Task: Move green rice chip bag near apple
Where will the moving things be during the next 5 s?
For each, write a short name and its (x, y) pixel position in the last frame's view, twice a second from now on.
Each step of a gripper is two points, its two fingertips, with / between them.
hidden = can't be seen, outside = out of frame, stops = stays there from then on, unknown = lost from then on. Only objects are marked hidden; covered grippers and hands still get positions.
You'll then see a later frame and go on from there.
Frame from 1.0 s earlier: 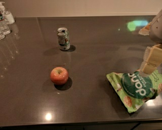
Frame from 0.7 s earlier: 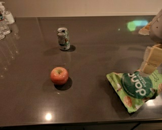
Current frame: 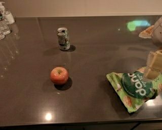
green rice chip bag: (138, 87) (138, 87) (138, 87) (138, 87) (138, 86) (138, 86) (137, 87) (127, 81) (117, 75) (109, 71) (103, 68)
robot gripper: (140, 36)/(146, 80) (137, 48)/(150, 94) (135, 58)/(152, 103) (134, 64)/(154, 107) (134, 67)/(155, 108) (135, 71)/(149, 103) (135, 75)/(144, 97) (125, 69)/(133, 89) (115, 63)/(122, 81) (107, 60)/(113, 77) (101, 58)/(106, 74)

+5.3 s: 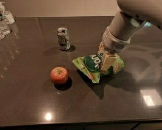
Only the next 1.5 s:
green rice chip bag: (99, 66) (96, 66) (93, 66) (91, 66)
robot gripper: (98, 56)/(102, 72) (95, 56)/(99, 72) (92, 56)/(96, 71) (91, 56)/(94, 70)

